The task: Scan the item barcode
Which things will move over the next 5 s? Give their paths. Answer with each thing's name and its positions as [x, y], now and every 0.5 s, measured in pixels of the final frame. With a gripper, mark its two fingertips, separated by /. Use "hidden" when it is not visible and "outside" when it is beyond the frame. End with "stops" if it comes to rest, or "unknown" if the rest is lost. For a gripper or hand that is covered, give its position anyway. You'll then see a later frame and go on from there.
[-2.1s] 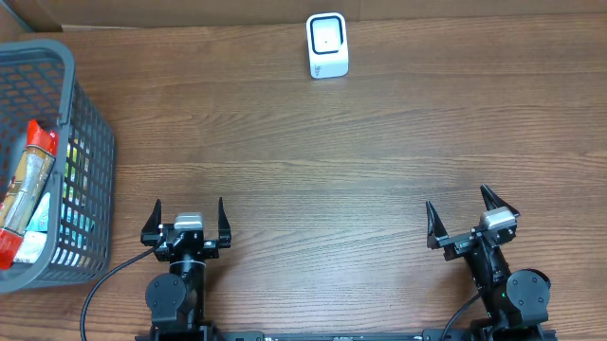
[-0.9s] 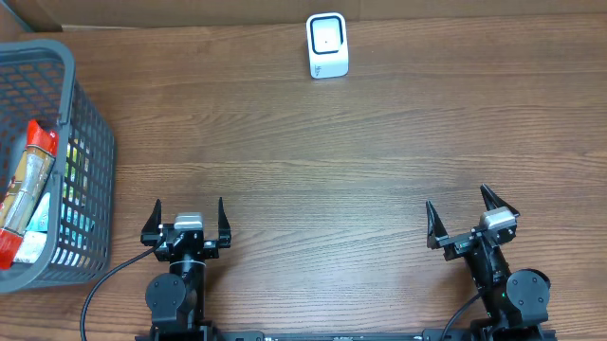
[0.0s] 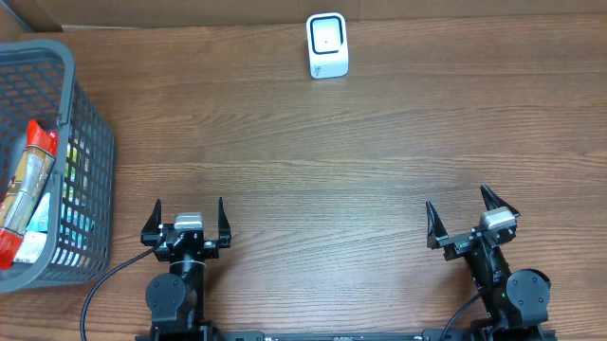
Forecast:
robot's left gripper: [162, 202]/[215, 201] [162, 202]/[214, 201] [171, 197]/[224, 201] [183, 181]/[237, 196] [199, 126]/[248, 144] [211, 127]/[255, 140] [181, 130]/[232, 133] [84, 103]/[148, 91] outside [2, 167]/[50, 145] [55, 181]/[91, 168]
robot's right gripper: [429, 202]/[480, 186] [429, 202]/[480, 186] [429, 202]/[480, 186] [429, 202]/[480, 186] [429, 202]/[480, 186] [425, 202]/[475, 181] [417, 153]/[466, 137] [392, 143]/[430, 126] [392, 145]/[431, 129] stops

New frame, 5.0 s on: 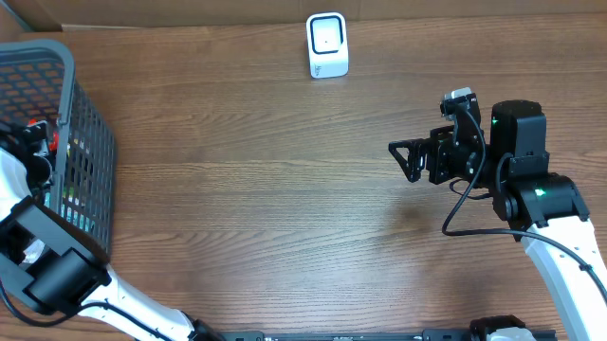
green and yellow snack packet: [74, 173] [41, 146] [83, 97] [265, 122] [305, 174] stops
robot's left gripper: [52, 180]/[89, 167] [52, 157]/[53, 156] [63, 53]/[64, 52] [268, 138]/[269, 138] [300, 182]/[307, 183] [287, 122]/[305, 124] [169, 81]/[194, 78] [67, 88]/[114, 72] outside outside outside/[23, 143]
robot's right gripper: [391, 147]/[429, 133] [391, 147]/[429, 133] [391, 147]/[429, 133] [395, 146]/[435, 133] [429, 125]/[478, 130] [445, 117]/[496, 126] stops

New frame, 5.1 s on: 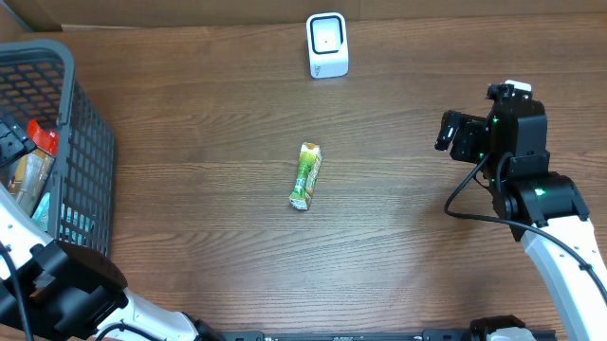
long pasta pack with orange ends: [24, 193] [24, 193] [24, 193] [24, 193] [25, 192] [26, 191] [26, 190] [26, 189] [27, 188] [30, 182] [23, 150]
robot's left gripper: outside/[23, 146] outside/[25, 142] [16, 173]/[61, 161] [29, 175]/[54, 170] [51, 166]/[59, 163] [35, 168]/[79, 156] [24, 158]/[71, 149] [7, 154]/[56, 147] [14, 180]/[56, 172] [43, 177]/[46, 177] [14, 122]/[16, 121]

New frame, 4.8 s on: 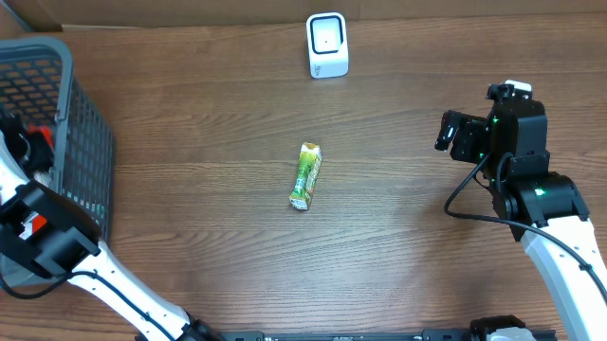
long pasta pack with orange ends: [33, 177] [42, 113] [167, 79] [222, 121] [276, 163] stops
robot's left gripper: [46, 170]/[49, 169] outside [198, 38]/[202, 38] [256, 116]/[259, 116] [286, 147]/[289, 147] [269, 141]/[300, 141] [248, 54]/[300, 60] [74, 46]/[136, 27] outside/[2, 126] [53, 209]/[77, 166] [86, 226]/[110, 188]

